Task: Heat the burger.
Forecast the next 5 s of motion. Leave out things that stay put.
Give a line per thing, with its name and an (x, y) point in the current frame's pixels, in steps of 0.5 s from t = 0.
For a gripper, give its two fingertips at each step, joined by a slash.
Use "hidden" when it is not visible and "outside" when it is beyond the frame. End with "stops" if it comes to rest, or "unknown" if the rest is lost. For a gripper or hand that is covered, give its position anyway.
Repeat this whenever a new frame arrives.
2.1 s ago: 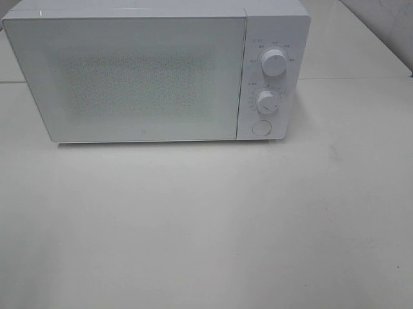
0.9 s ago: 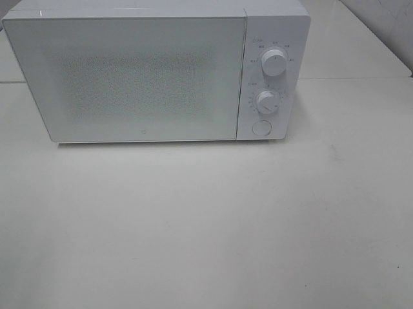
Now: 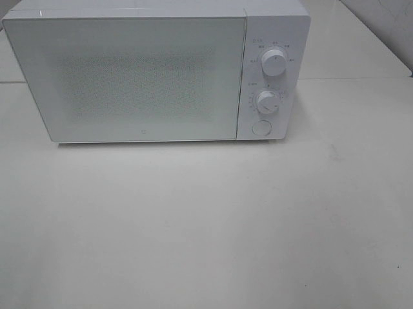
black robot gripper: outside outside (389, 43)/(394, 42) (357, 64)/(363, 63) (332, 96)/(337, 94) (295, 116)/(300, 115) (268, 135)/(273, 135) (281, 148)/(284, 152) (277, 158)/(279, 162) (279, 133)/(279, 138) (264, 130)/(264, 134)

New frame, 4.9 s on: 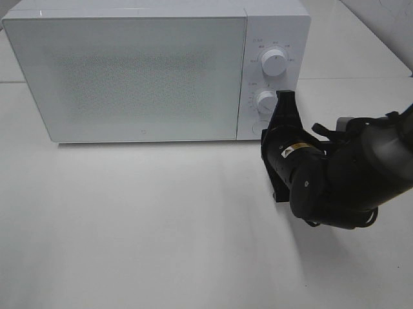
white microwave door: (132, 79) (132, 79) (132, 79) (132, 81) (132, 82) (122, 97) (88, 132) (49, 158) (36, 166) stops
black robot gripper: (265, 131)/(265, 135) (260, 125)/(261, 129) (260, 125)/(261, 129) (259, 124)/(260, 129) (258, 124)/(259, 128) (257, 124)/(258, 128) (257, 124)/(257, 128) (256, 124)/(257, 128) (257, 126)/(258, 130) (255, 139)/(256, 143) (246, 151)/(249, 155)

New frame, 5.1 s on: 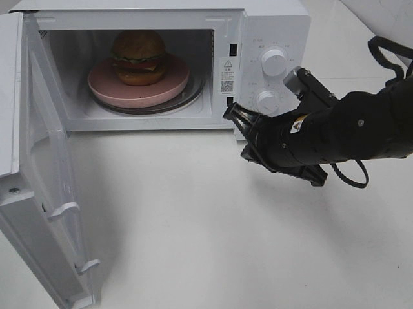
black robot gripper: (243, 153)/(247, 157) (256, 198)/(259, 202) (271, 207)/(276, 211) (274, 187)/(279, 193) (272, 176)/(279, 186) (268, 177)/(282, 191) (252, 176)/(269, 183) (222, 164)/(237, 169) (183, 145)/(192, 151) (171, 127)/(177, 134) (166, 120)/(170, 130)

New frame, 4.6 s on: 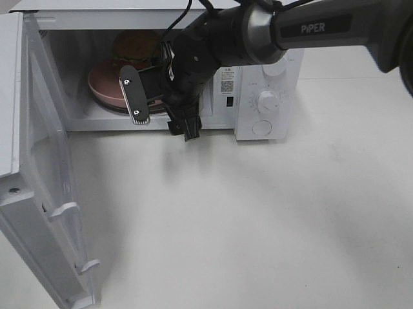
pink plate: (139, 81) (139, 82) (140, 83) (140, 85) (138, 88) (138, 92) (140, 97) (147, 103) (161, 113) (179, 122) (207, 130)
burger: (139, 57) (139, 58) (140, 58) (140, 59) (139, 62) (139, 65) (141, 70) (146, 74) (158, 82) (174, 89) (202, 93)
black robot gripper: (170, 126)/(175, 133) (165, 118)/(169, 129) (161, 111)/(162, 125) (158, 107)/(158, 122) (158, 109)/(158, 121) (159, 112)/(158, 121) (166, 118)/(166, 127) (176, 125)/(176, 134) (192, 138)/(192, 145) (213, 149)/(213, 157) (242, 162)/(243, 169)

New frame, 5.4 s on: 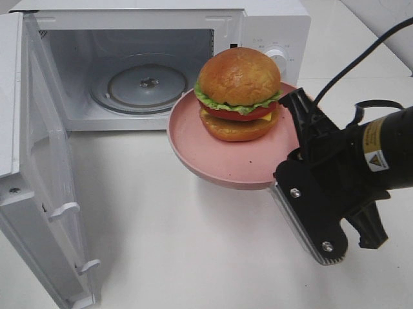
pink plate: (243, 134) (297, 133) (367, 128) (412, 126) (412, 132) hidden hidden hidden hidden (412, 209) (412, 212)
burger: (239, 94) (297, 86) (372, 85) (412, 86) hidden hidden hidden hidden hidden hidden hidden
black robot gripper: (276, 174)/(279, 182) (330, 178)/(335, 186) (388, 179)/(391, 187) (412, 180)/(412, 188) (412, 183)/(412, 191) (412, 183)/(412, 191) (412, 189)/(412, 196) (412, 197)/(412, 205) (412, 206)/(412, 214) (404, 227)/(403, 235) (398, 238)/(394, 250)

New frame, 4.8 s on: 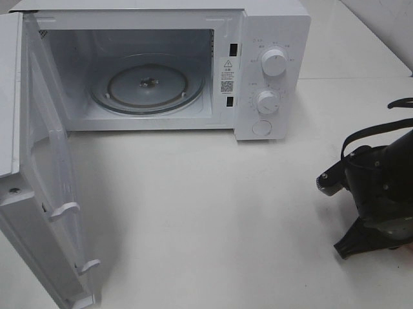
black robot gripper: (396, 239)/(394, 248) (401, 236)/(395, 252) (407, 209)/(396, 223) outside outside outside outside outside outside outside outside

